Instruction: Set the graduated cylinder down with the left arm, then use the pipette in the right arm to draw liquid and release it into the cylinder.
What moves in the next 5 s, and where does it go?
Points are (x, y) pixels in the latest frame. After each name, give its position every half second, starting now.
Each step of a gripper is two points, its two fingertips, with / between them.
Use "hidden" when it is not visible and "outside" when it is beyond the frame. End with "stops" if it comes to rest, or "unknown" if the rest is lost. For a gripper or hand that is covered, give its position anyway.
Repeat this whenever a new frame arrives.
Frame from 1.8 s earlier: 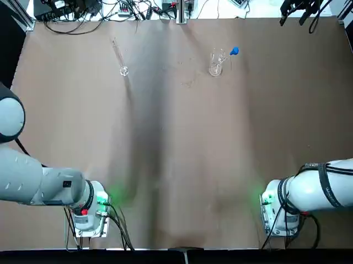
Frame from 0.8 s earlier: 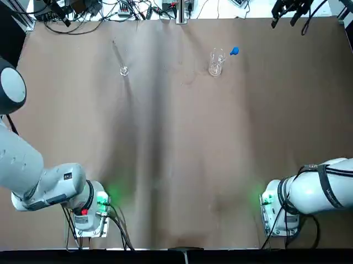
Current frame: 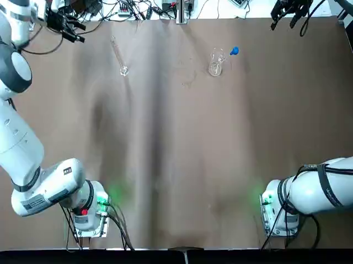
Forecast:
clear glass graduated cylinder: (119, 58) (119, 58) (119, 58) (119, 58) (119, 58) (120, 56) (120, 54) (120, 52) stops
left gripper: (84, 41)/(85, 28) (97, 53)/(98, 38) (113, 60)/(113, 47) (118, 61)/(118, 48) (123, 63)/(124, 50) (124, 62)/(124, 51) (124, 61)/(124, 53) (125, 60)/(125, 54) (125, 60)/(125, 54) stops
right gripper: (272, 30)/(291, 28) (278, 28)/(297, 27) (278, 30)/(297, 28) (253, 39)/(270, 39) (228, 49)/(243, 51) (230, 49)/(243, 52) (231, 49)/(243, 54) (232, 49)/(243, 56) (232, 49)/(242, 56) (232, 49)/(241, 56) (233, 50)/(239, 55)

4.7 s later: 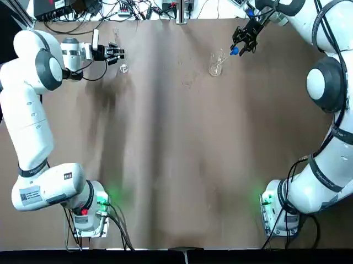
clear glass graduated cylinder: (120, 50) (120, 50) (120, 45) (134, 41) (159, 44) (178, 50) (182, 55) (185, 60) stops
glass pipette with blue bulb: (227, 58) (227, 59) (227, 59) (227, 59) (227, 58) (227, 58) (227, 58) (227, 57) (227, 55) (228, 52) (230, 49)
left gripper: (124, 57)/(124, 51) (124, 57)/(124, 51) (124, 52)/(124, 46) (138, 48)/(138, 42) (163, 52)/(163, 46) (182, 56)/(182, 50) (186, 61)/(186, 55) (189, 65)/(188, 59) (188, 66)/(187, 59) (185, 67)/(184, 55) (180, 70)/(179, 54)
right gripper: (232, 49)/(240, 56) (233, 51)/(238, 55) (234, 51)/(237, 54) (234, 51)/(237, 53) (234, 50)/(237, 53) (233, 49)/(237, 52) (233, 49)/(237, 52) (233, 48)/(237, 51) (234, 46)/(238, 49) (235, 43)/(240, 46) (237, 39)/(242, 42)

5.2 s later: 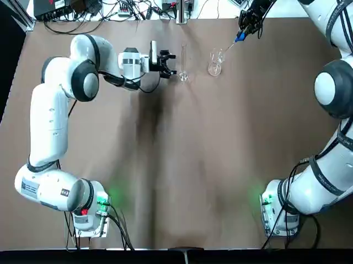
glass pipette with blue bulb: (231, 46) (231, 42) (232, 38) (233, 34) (232, 33) (227, 33) (222, 32) (218, 29) (214, 27) (209, 25) (204, 22)
left gripper: (176, 72)/(175, 57) (157, 55)/(156, 43) (143, 40)/(141, 32) (122, 28)/(126, 24) (92, 22)/(107, 22) (78, 16)/(95, 15) (81, 15)/(98, 14) stops
right gripper: (238, 36)/(243, 40) (240, 32)/(244, 35) (241, 27)/(246, 30) (242, 22)/(247, 25) (242, 21)/(247, 24) (237, 21)/(242, 24) (232, 20)/(237, 23) (229, 17)/(234, 21) (225, 14)/(230, 18) (220, 13)/(225, 17) (215, 12)/(220, 16)

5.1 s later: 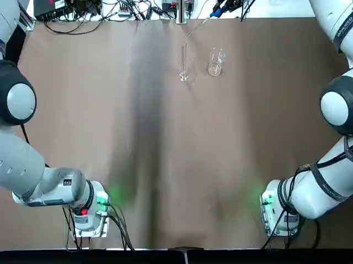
glass pipette with blue bulb: (204, 22) (201, 25) (202, 26) (202, 27) (201, 28) (201, 29) stops
right gripper: (215, 12)/(219, 15) (212, 14)/(217, 17) (212, 15)/(217, 19) (213, 16)/(218, 20) (212, 17)/(217, 21) (212, 19)/(217, 22) (212, 20)/(216, 23) stops

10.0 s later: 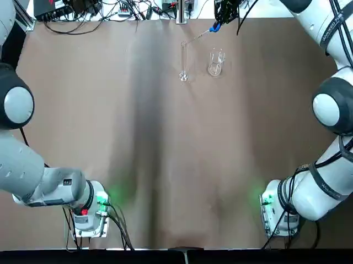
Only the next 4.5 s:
glass pipette with blue bulb: (202, 34) (203, 35) (205, 36) (213, 32) (226, 25) (235, 33) (235, 44) (232, 52) (228, 57) (226, 59)
right gripper: (215, 26)/(218, 29) (216, 27)/(219, 29) (218, 29)/(221, 31) (225, 25)/(228, 28) (239, 19)/(242, 21) (246, 25)/(249, 27) (246, 35)/(249, 37) (241, 43)/(244, 44) (235, 47)/(238, 48) (232, 49)/(236, 50)

